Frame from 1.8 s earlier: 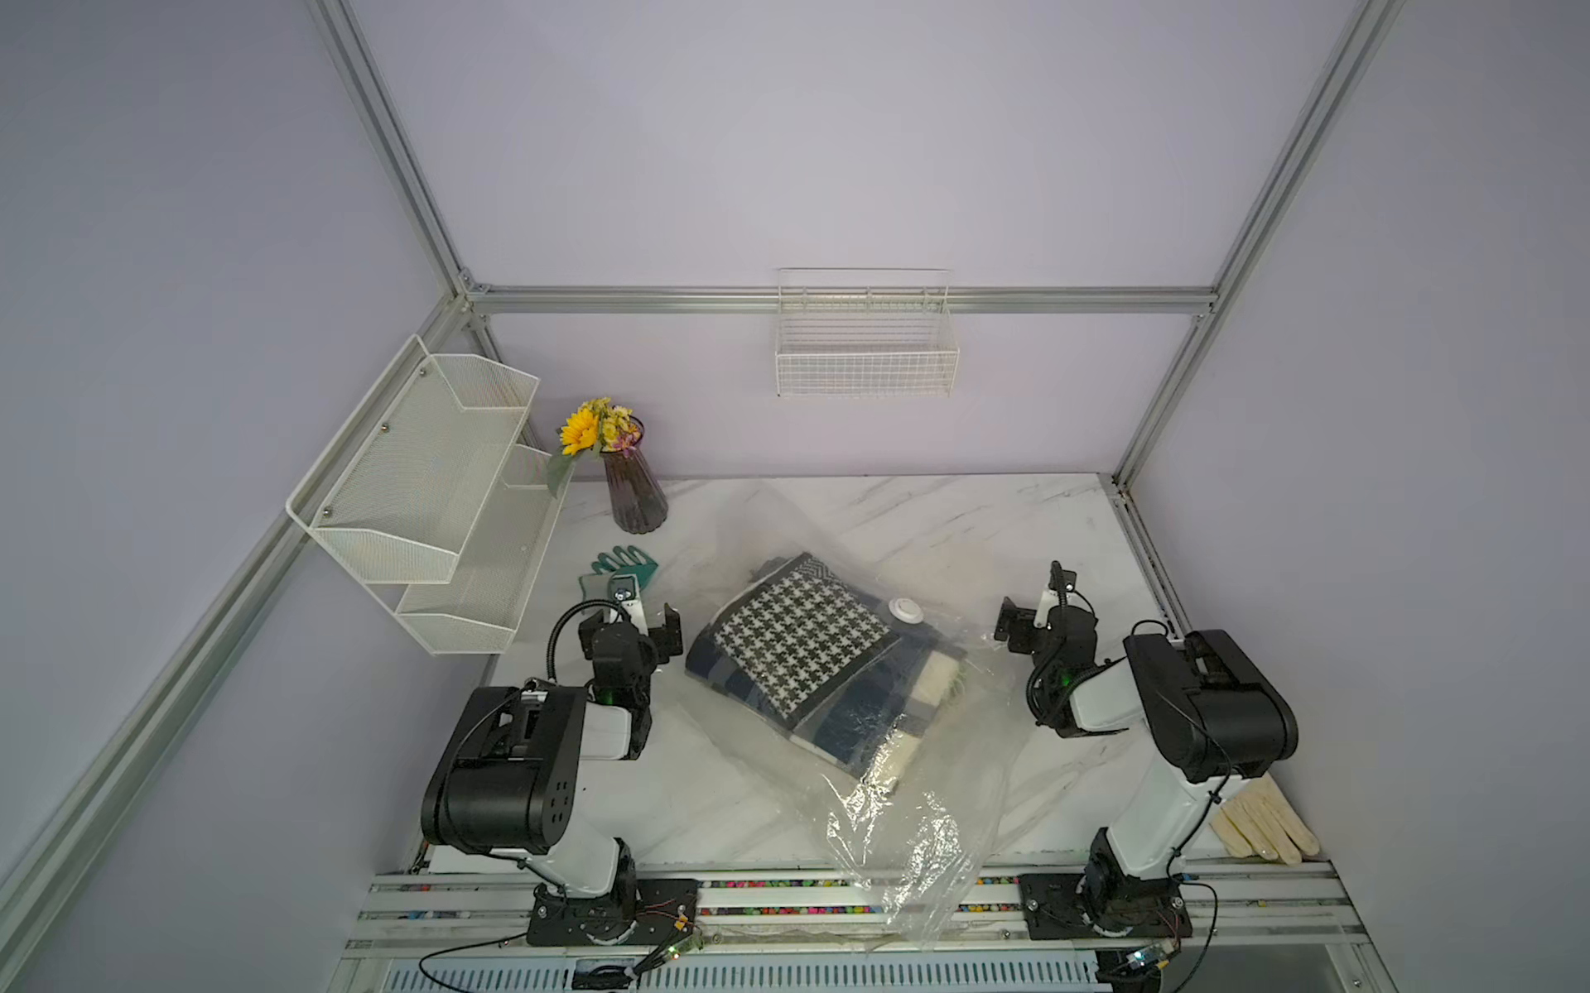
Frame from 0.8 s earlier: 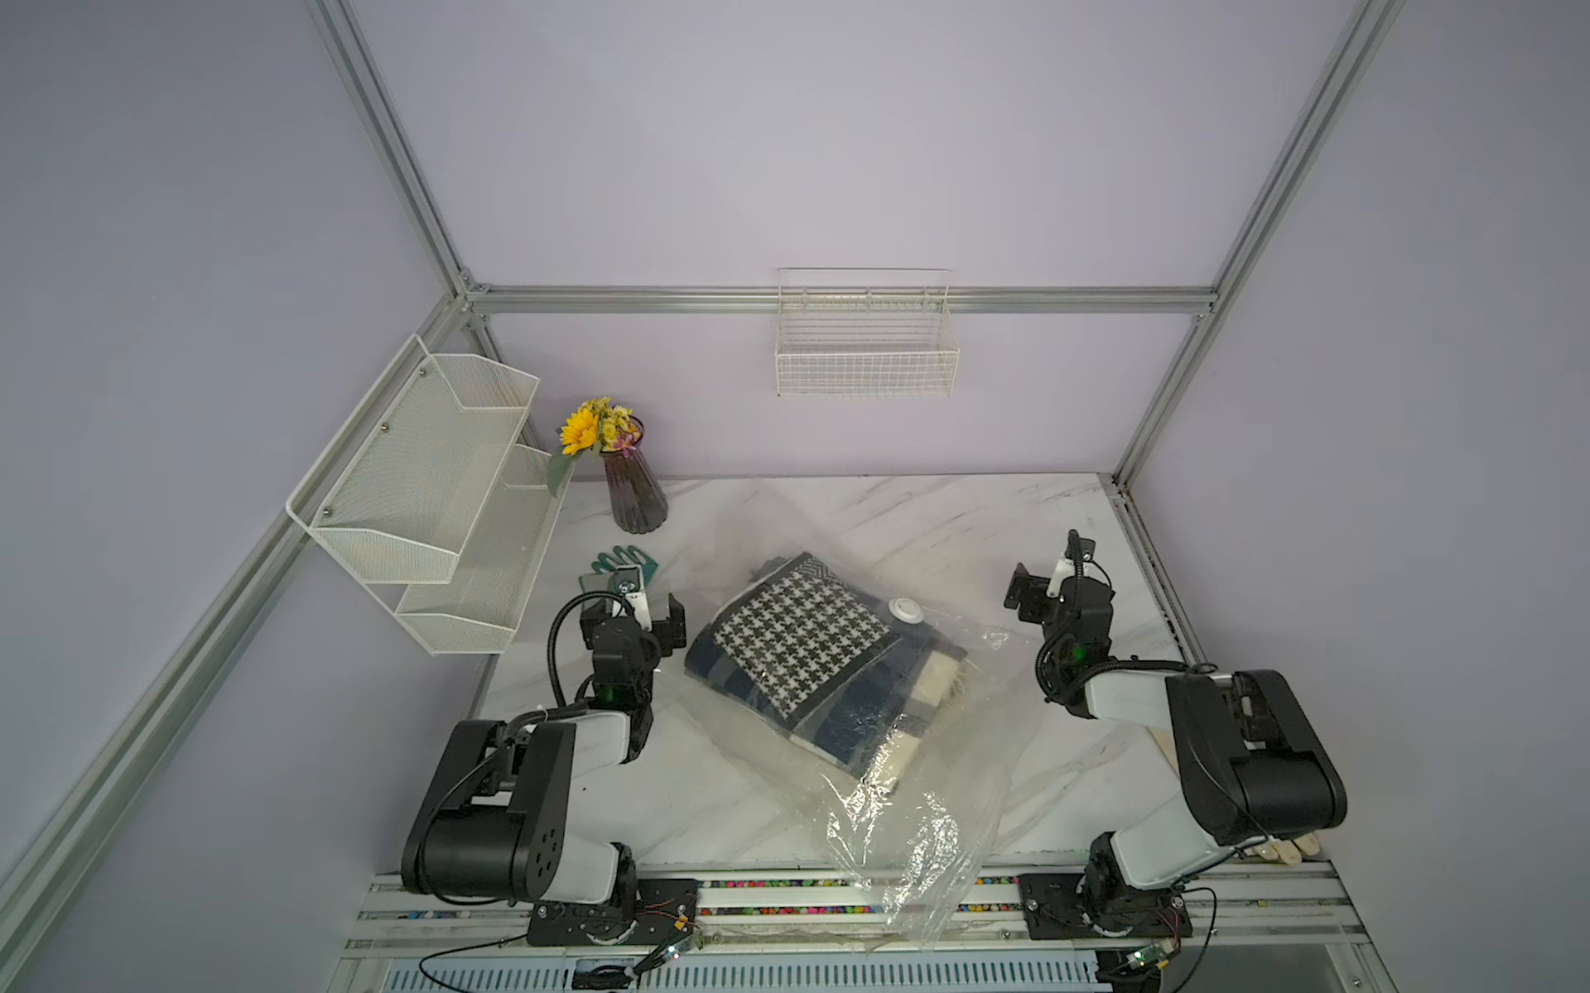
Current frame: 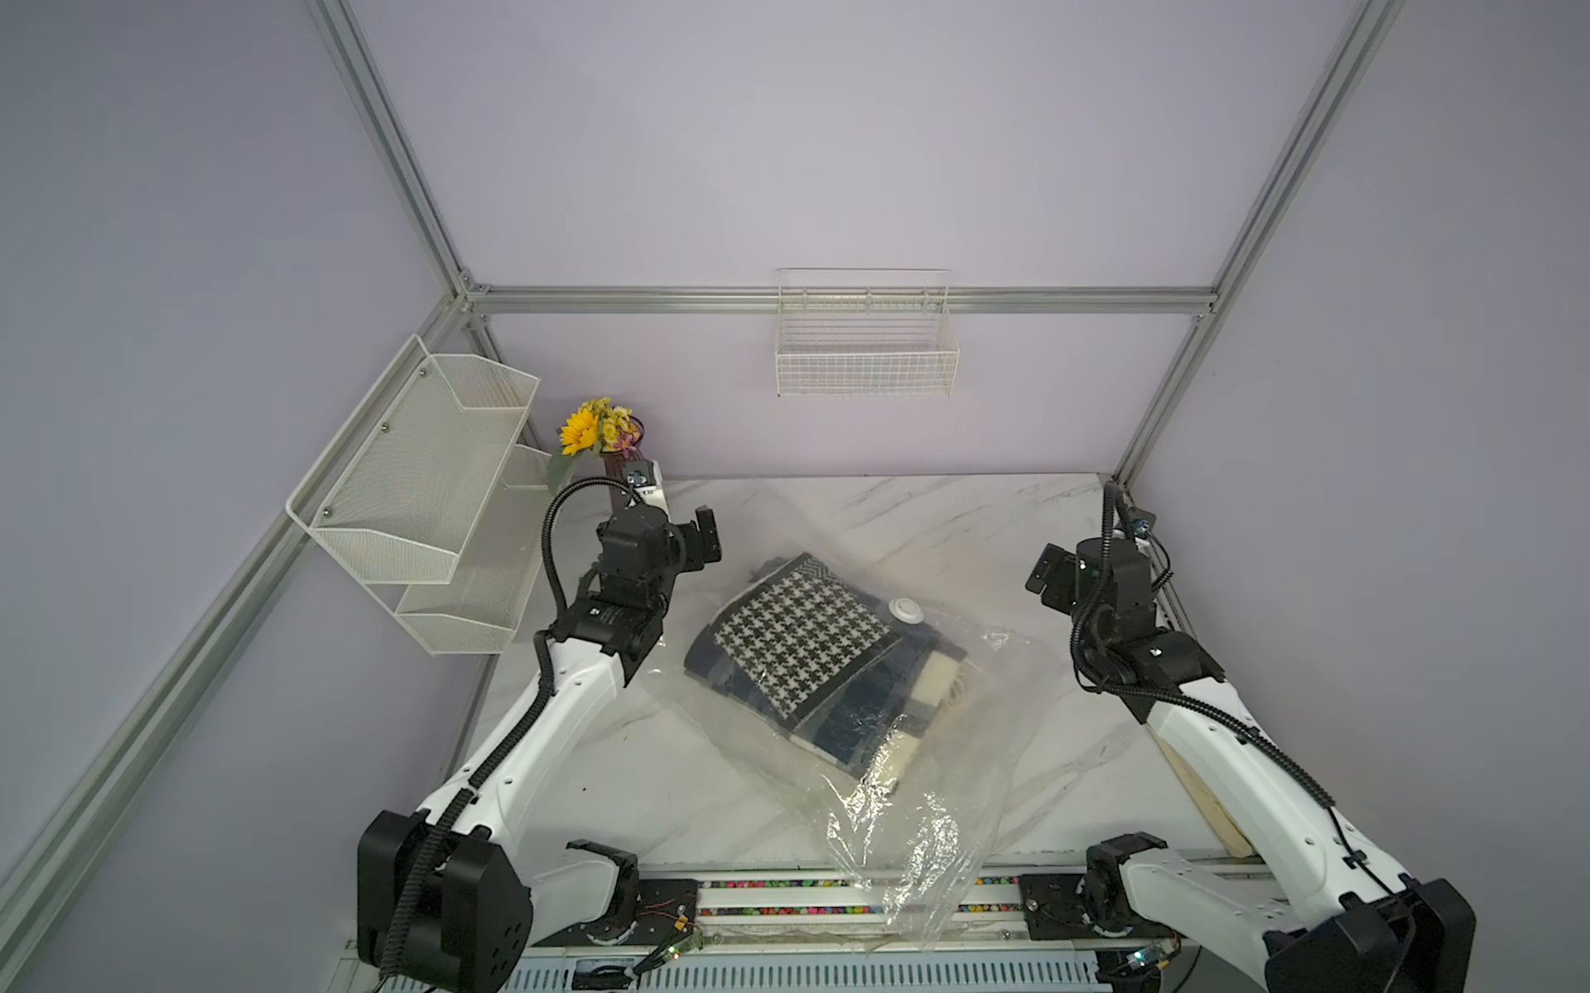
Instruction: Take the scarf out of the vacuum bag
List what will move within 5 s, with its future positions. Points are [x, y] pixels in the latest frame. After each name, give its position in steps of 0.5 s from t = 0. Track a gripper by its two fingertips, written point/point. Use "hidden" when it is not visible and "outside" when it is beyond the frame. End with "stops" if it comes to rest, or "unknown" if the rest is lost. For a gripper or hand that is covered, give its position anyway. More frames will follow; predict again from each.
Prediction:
clear plastic vacuum bag: [850, 703] [850, 703] [850, 703] [850, 703] [850, 703] [849, 701] [844, 692] [839, 679] [832, 673] [819, 664] [815, 659]
robot's left gripper: [640, 518]/[707, 511] [748, 550]/[809, 558] [803, 640]/[864, 664] [815, 683]/[879, 703] [898, 708]/[960, 756] [963, 755]/[1020, 828] [983, 755]/[1039, 833] [959, 714]/[1017, 776] [893, 706]/[941, 743] [882, 700]/[902, 712] [860, 663]/[878, 672]
robot's right gripper: [1049, 552]/[1115, 579] [1036, 616]/[1103, 647] [1010, 656]/[1071, 692] [1001, 709]/[1054, 749] [996, 745]/[1036, 788] [998, 725]/[1011, 738] [987, 681]/[989, 684] [968, 652]/[970, 654] [963, 649]/[965, 651] [953, 637]/[974, 658] [959, 653]/[985, 676]

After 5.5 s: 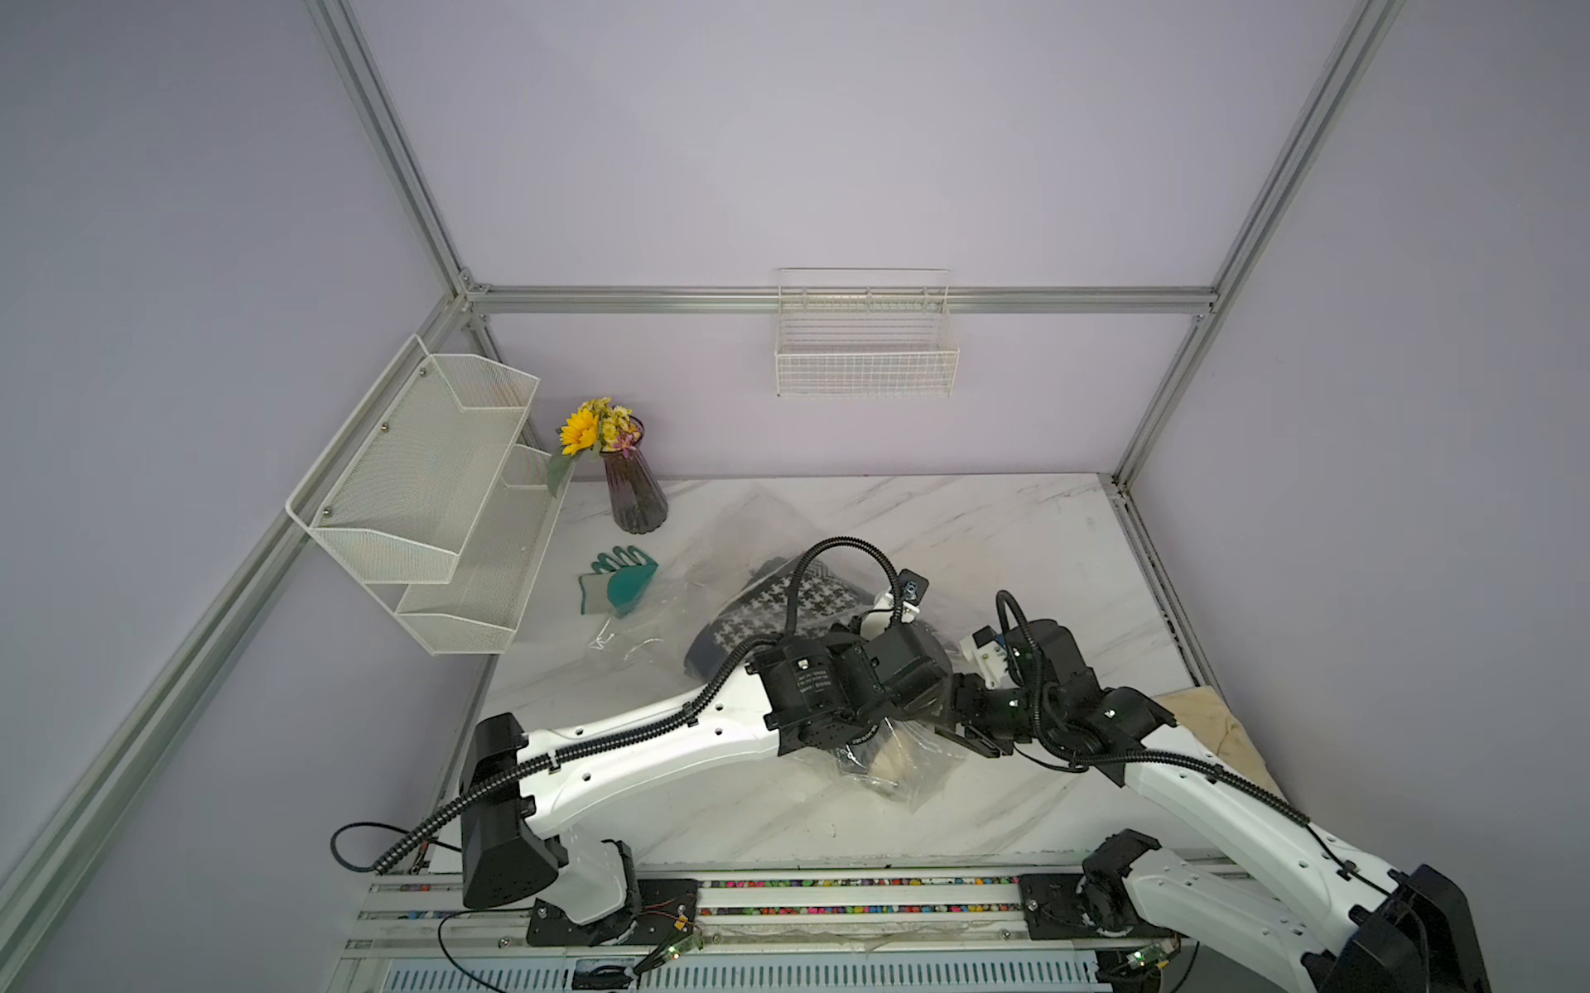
blue and cream plaid scarf: [835, 680] [835, 680] [835, 676] [837, 664] stops
robot's left gripper: [866, 636]/[884, 646] [876, 647]/[880, 649] [863, 618]/[863, 618] [854, 570]/[854, 570] [850, 529]/[850, 530] [848, 551]/[849, 551] [861, 586]/[862, 587] [862, 587]/[863, 587] [864, 596]/[864, 596] stops
robot's right gripper: [910, 709]/[935, 728] [896, 666]/[917, 684] [908, 656]/[928, 670] [922, 660]/[937, 668] [910, 659]/[925, 666] [893, 649]/[909, 656] [877, 650]/[896, 659] [851, 639]/[871, 652] [838, 637]/[860, 654] [828, 627]/[848, 642] [834, 620]/[841, 625]

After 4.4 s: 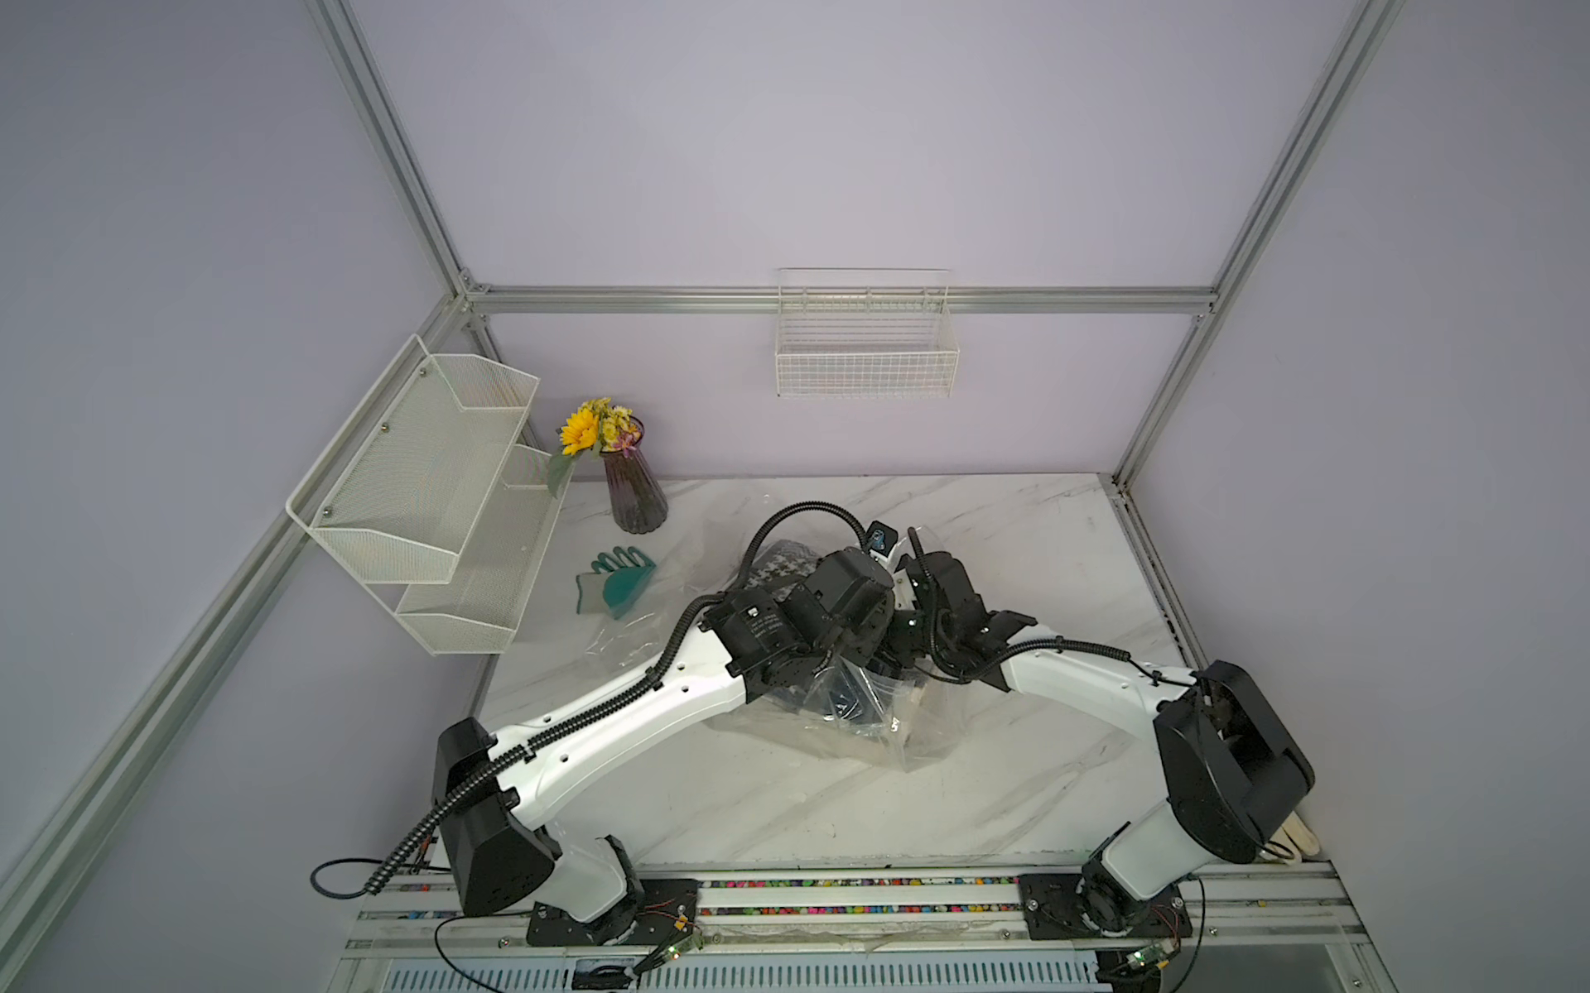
black and white houndstooth scarf: [802, 621] [802, 619] [808, 620] [816, 624] [820, 626] [812, 624] [810, 623] [810, 621] [825, 623] [844, 626] [862, 627]
robot's left gripper: [862, 604]/[863, 604] [853, 601]/[854, 601] [847, 602]/[847, 602] [836, 606]/[837, 607] [840, 611]/[841, 612] [834, 630]/[834, 630] [834, 640]/[834, 640] [829, 632]/[829, 633] [826, 623]/[827, 624] [833, 608]/[834, 608] [833, 586]/[833, 587]
robot's right gripper: [827, 625]/[850, 643] [833, 626]/[840, 631] [841, 613]/[848, 619] [869, 612]/[878, 618] [874, 613]/[893, 627] [872, 618]/[894, 633] [873, 624]/[892, 636] [877, 621]/[880, 624] [881, 613]/[885, 615] [887, 607]/[890, 608] [899, 606]/[902, 607]

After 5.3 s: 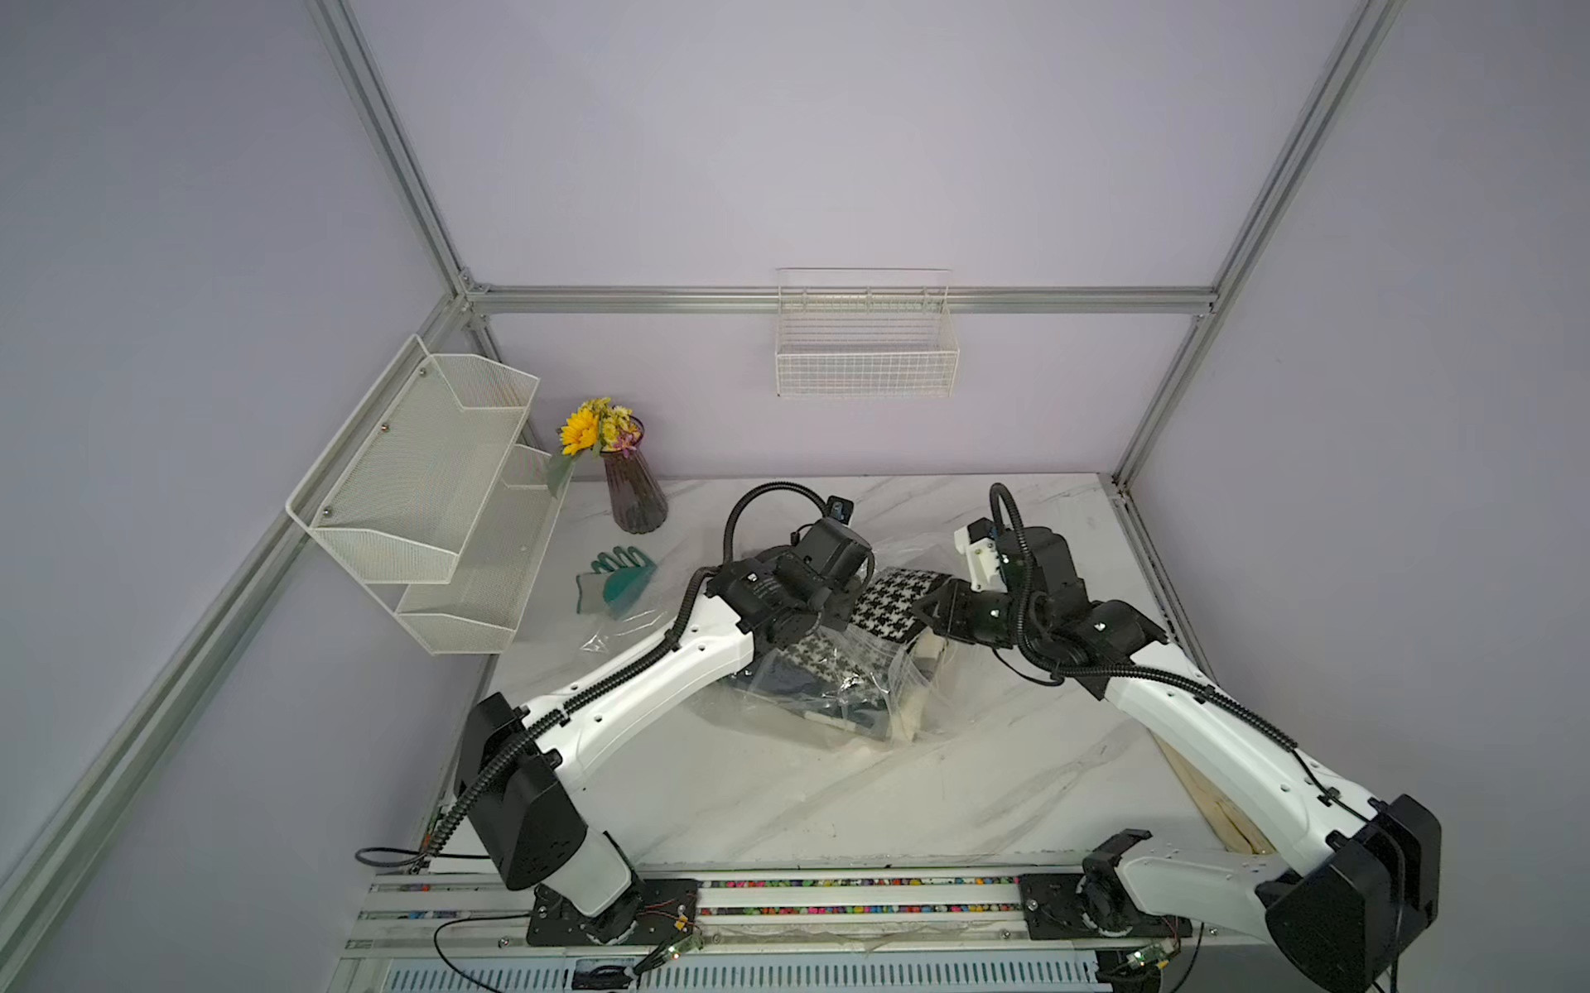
clear plastic vacuum bag: [795, 640] [796, 640] [799, 641] [802, 643] [802, 645] [802, 645] [801, 645] [798, 644] [780, 633] [763, 618] [771, 621]
black and white houndstooth scarf: [872, 626] [905, 617] [962, 601] [1038, 576] [1061, 554] [1056, 603] [1054, 585] [1057, 555] [1060, 532] stops
navy scarf with grey stripes: [812, 633] [813, 634] [815, 636] [815, 636] [815, 636] [815, 636] [815, 636] [813, 636] [791, 630] [775, 618] [775, 621]
blue and cream plaid scarf: [837, 653] [837, 653] [837, 653] [837, 653] [837, 653] [837, 653] [837, 653] [834, 653] [810, 645] [793, 633] [795, 636]
robot's left gripper: [825, 581]/[825, 581] [823, 594]/[824, 594] [823, 589]/[823, 589] [797, 595]/[797, 595] [775, 603]/[775, 603] [772, 603]/[772, 603] [775, 598]/[775, 598] [776, 593]/[776, 593] [750, 563]/[750, 564] [742, 528]/[742, 528] [765, 536]/[765, 536]
robot's right gripper: [915, 606]/[918, 607] [953, 583]/[957, 584] [1015, 557]/[1019, 559] [1092, 520]/[1098, 523] [1123, 522]/[1127, 526] [1112, 619]/[1114, 623] [1103, 626]/[1103, 630] [1101, 583]/[1100, 587] [1101, 560]/[1100, 564] [1099, 546]/[1098, 554] [1113, 517]/[1119, 570]

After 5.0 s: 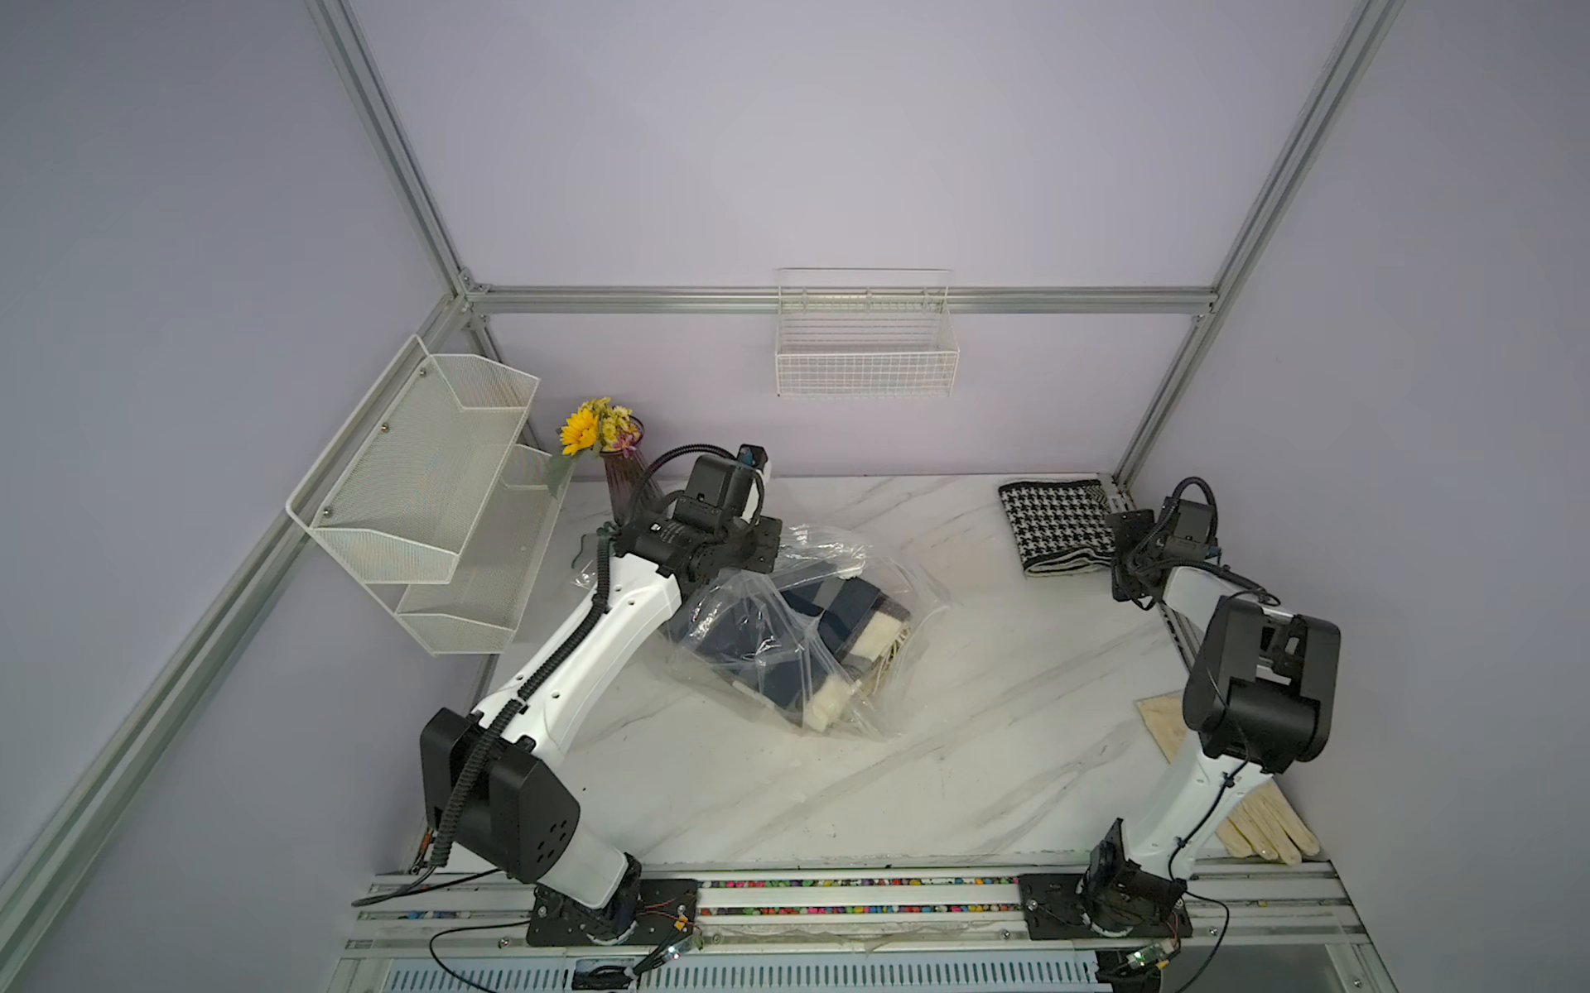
robot's left gripper: [764, 535]/[764, 535] [790, 551]/[791, 552] [806, 568]/[807, 568] [806, 572]/[807, 572] [810, 572]/[810, 572] [811, 572]/[811, 572] [807, 579]/[808, 580] stops
robot's right gripper: [1110, 520]/[1115, 572] [1044, 498]/[1076, 546] [951, 527]/[981, 552] [923, 618]/[940, 631] [843, 676]/[873, 687] [840, 654]/[872, 669] [837, 631]/[868, 650] [833, 633]/[865, 653] [825, 628]/[856, 647] [819, 626]/[849, 646] [812, 604]/[839, 623]

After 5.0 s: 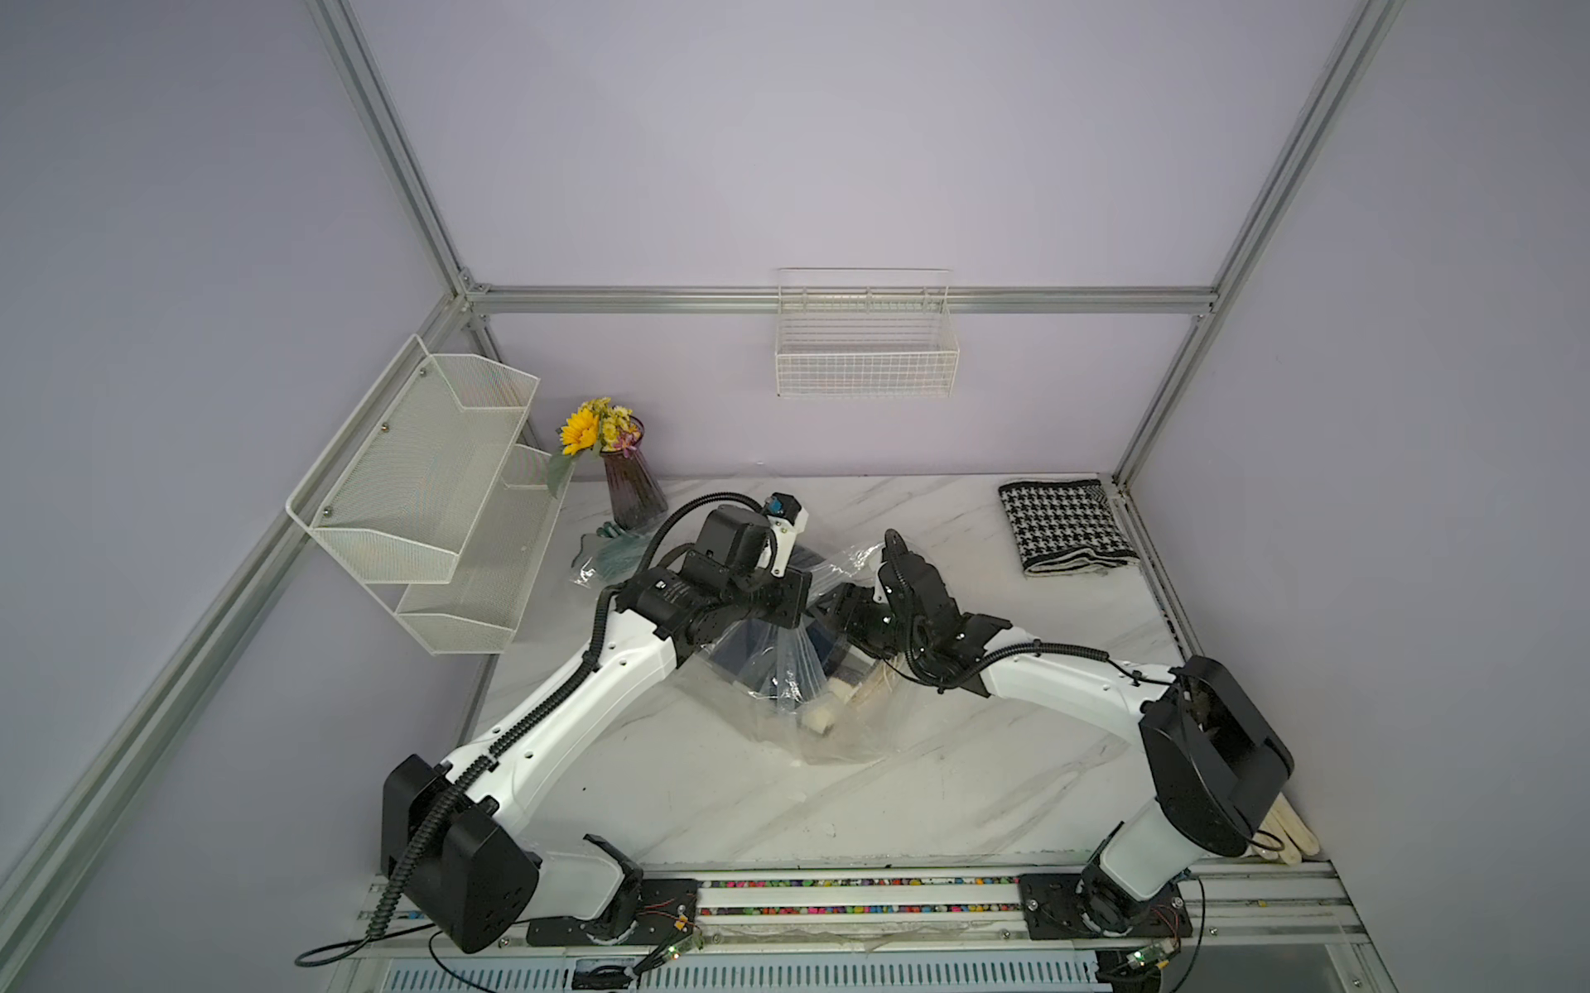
navy scarf with grey stripes: [785, 631] [784, 629] [784, 627] [785, 628] [785, 626] [784, 625] [780, 624] [788, 627] [802, 633] [822, 636] [864, 640]
robot's left gripper: [808, 587]/[809, 587] [808, 586]/[809, 586] [809, 583]/[809, 583] [809, 584]/[810, 584] [809, 584]/[809, 584] [813, 567]/[814, 568] [815, 554]/[816, 554] [814, 556]/[814, 556] [819, 558]/[820, 558] [837, 558]/[837, 558] [834, 563]/[835, 564]
robot's right gripper: [812, 604]/[839, 623] [818, 614]/[844, 632] [810, 595]/[835, 613] [819, 623]/[841, 638] [815, 616]/[821, 621] [817, 608]/[820, 610] [822, 585]/[826, 588] [836, 592]/[840, 594] [864, 606]/[869, 608] [880, 615]/[885, 617] [928, 619]/[934, 620]

